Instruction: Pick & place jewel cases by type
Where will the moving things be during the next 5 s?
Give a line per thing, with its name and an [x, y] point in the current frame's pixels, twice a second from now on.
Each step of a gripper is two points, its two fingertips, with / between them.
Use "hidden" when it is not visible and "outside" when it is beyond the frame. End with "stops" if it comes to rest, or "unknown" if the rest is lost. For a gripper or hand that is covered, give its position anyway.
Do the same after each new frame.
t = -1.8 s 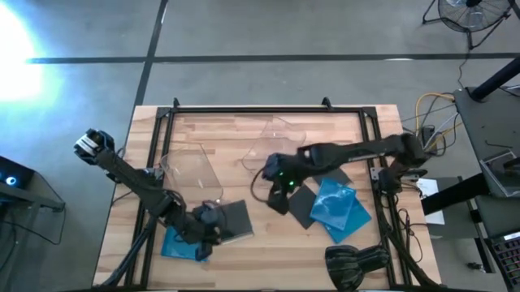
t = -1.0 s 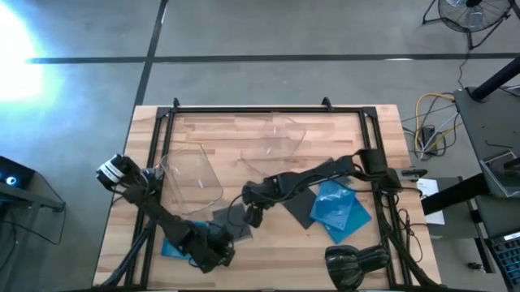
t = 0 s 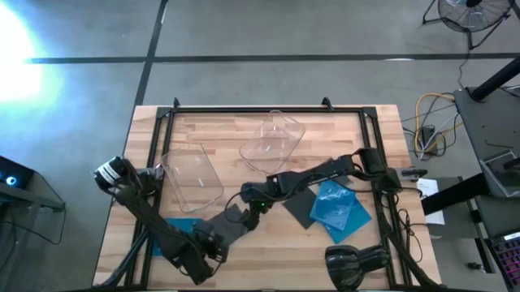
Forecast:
black jewel case: [227, 225] [230, 219] [234, 213] [237, 210] [231, 209] stops
robot's left gripper: [214, 247]/[218, 248] [216, 246]/[220, 246] [227, 228]/[231, 230] [226, 229]/[230, 231] [222, 235]/[225, 237] [221, 236]/[224, 238] [217, 225]/[220, 226] [223, 223]/[227, 224] [223, 232]/[226, 234] [220, 232]/[223, 232] [217, 229]/[220, 230]
robot's right gripper: [244, 221]/[250, 213] [246, 228]/[253, 221] [252, 221]/[259, 214] [253, 224]/[259, 218] [248, 218]/[252, 210] [255, 210]/[262, 204] [247, 204]/[251, 195] [260, 225]/[259, 214] [234, 224]/[235, 213] [238, 209]/[242, 198] [250, 218]/[253, 208]

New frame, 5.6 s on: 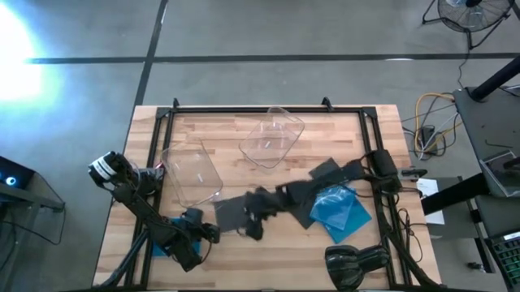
black jewel case: [233, 213] [234, 213] [240, 216] [243, 217] [244, 215] [245, 205] [249, 158] [270, 140] [269, 146] [268, 152] [262, 155]
clear plastic bin: [272, 138] [272, 138] [272, 138] [272, 138] [272, 138] [272, 138] [272, 138] [272, 138] [273, 139] [272, 142] [262, 152]
robot's left gripper: [213, 226]/[216, 226] [210, 222]/[214, 222] [215, 220]/[221, 220] [231, 221]/[235, 221] [236, 224]/[240, 225] [237, 220]/[238, 220] [247, 140]/[247, 140] [265, 145]/[265, 145] [259, 143]/[259, 143] [256, 150]/[256, 150] [252, 152]/[252, 152]
robot's right gripper: [242, 226]/[245, 215] [243, 227]/[247, 218] [247, 231]/[251, 222] [254, 241]/[257, 231] [255, 242]/[258, 233] [264, 236]/[266, 225] [286, 191]/[294, 184] [291, 188]/[299, 182] [291, 188]/[298, 183] [291, 189]/[298, 184] [291, 185]/[299, 181]

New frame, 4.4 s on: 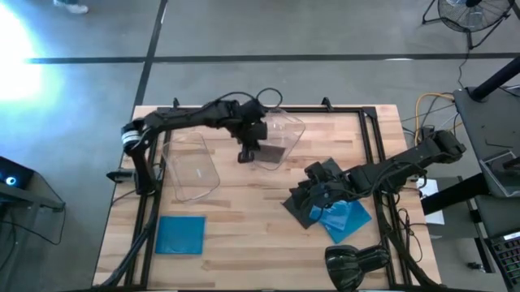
black jewel case: [269, 152] [262, 155] [266, 142] [265, 150] [261, 160] [260, 162] [262, 159] [265, 151] [265, 151] [267, 151] [277, 152]
clear plastic bin: [191, 166] [191, 166] [191, 166] [191, 166] [191, 166] [191, 166] [191, 166] [191, 166] [198, 162] [213, 153] [234, 139]
clear plastic bin: [274, 140] [263, 150] [262, 152] [262, 152] [262, 152] [262, 152] [264, 148] [267, 139] [267, 139] [270, 139] [281, 140]
robot's left gripper: [258, 149]/[258, 149] [252, 156]/[252, 156] [258, 135]/[258, 140] [252, 152]/[251, 158] [263, 140]/[263, 142] [249, 192]/[248, 194] [271, 180]/[271, 181] [224, 160]/[225, 161] [193, 156]/[195, 157] [229, 139]/[230, 140] [252, 115]/[253, 116]

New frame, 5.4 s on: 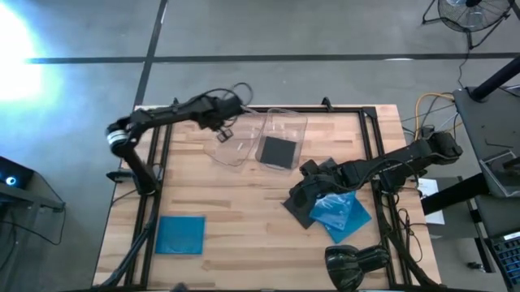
blue jewel case: [180, 235] [180, 235] [180, 235] [180, 235] [196, 229] [212, 215] [222, 206] [228, 217] [210, 244] [208, 244] [224, 230]
robot's left gripper: [212, 117]/[213, 118] [200, 140]/[202, 141] [202, 149]/[203, 150] [189, 221]/[189, 223] [212, 228]/[213, 229] [210, 191]/[211, 193] [206, 188]/[207, 189] [215, 205]/[217, 206] [225, 216]/[227, 218] [198, 246]/[199, 249] [221, 228]/[222, 231]
robot's right gripper: [291, 189]/[299, 184] [291, 189]/[299, 184] [292, 198]/[299, 192] [282, 216]/[285, 208] [270, 224]/[274, 215] [269, 222]/[274, 215] [248, 232]/[256, 227] [238, 221]/[250, 218] [245, 225]/[255, 220] [241, 231]/[249, 223] [244, 235]/[251, 226]

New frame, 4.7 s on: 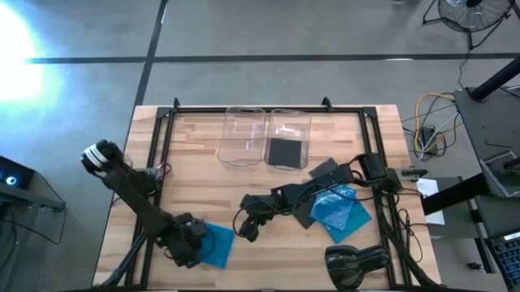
blue jewel case: [207, 244] [228, 223] [234, 213] [234, 213] [238, 213] [242, 207] [243, 205] [237, 176] [229, 131] [240, 132] [241, 140]
robot's left gripper: [201, 244]/[202, 247] [218, 211]/[220, 213] [209, 212]/[212, 212] [210, 213]/[216, 212] [218, 209]/[222, 208] [236, 209]/[240, 208] [237, 205]/[237, 205] [231, 183]/[231, 183] [222, 128]/[222, 128] [235, 132]/[235, 132] [229, 142]/[234, 143]
robot's right gripper: [239, 233]/[245, 223] [247, 236]/[254, 226] [248, 224]/[256, 215] [247, 222]/[256, 213] [254, 234]/[261, 226] [256, 237]/[262, 227] [258, 233]/[264, 222] [266, 222]/[270, 210] [271, 205]/[276, 193] [271, 196]/[278, 186] [271, 191]/[278, 183]

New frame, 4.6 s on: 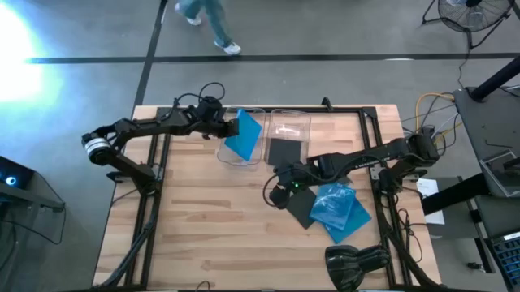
blue jewel case: [243, 135] [240, 141] [238, 148] stops
black jewel case: [305, 206] [305, 206] [305, 206] [291, 217] [277, 228] [271, 233] [272, 234] [273, 235] [273, 238] [275, 247] [269, 251]
blue jewel case in crinkled wrap: [332, 204] [332, 204] [332, 204] [327, 208] [322, 212] stops
blue jewel case: [345, 217] [345, 217] [345, 217] [341, 220] [336, 223] stops
robot's left gripper: [238, 132]/[238, 132] [223, 146]/[228, 147] [230, 174]/[233, 178] [228, 210]/[232, 214] [230, 219]/[234, 221] [246, 215]/[249, 219] [254, 222]/[257, 225] [253, 224]/[256, 227] [252, 231]/[255, 234] [255, 247]/[257, 250] [269, 238]/[270, 242]
robot's right gripper: [271, 194]/[278, 185] [274, 193]/[281, 184] [293, 207]/[300, 198] [283, 222]/[289, 212] [256, 235]/[261, 225] [280, 244]/[289, 238] [283, 248]/[293, 243] [284, 250]/[293, 246] [282, 249]/[291, 245] [285, 249]/[292, 242] [281, 251]/[287, 243]

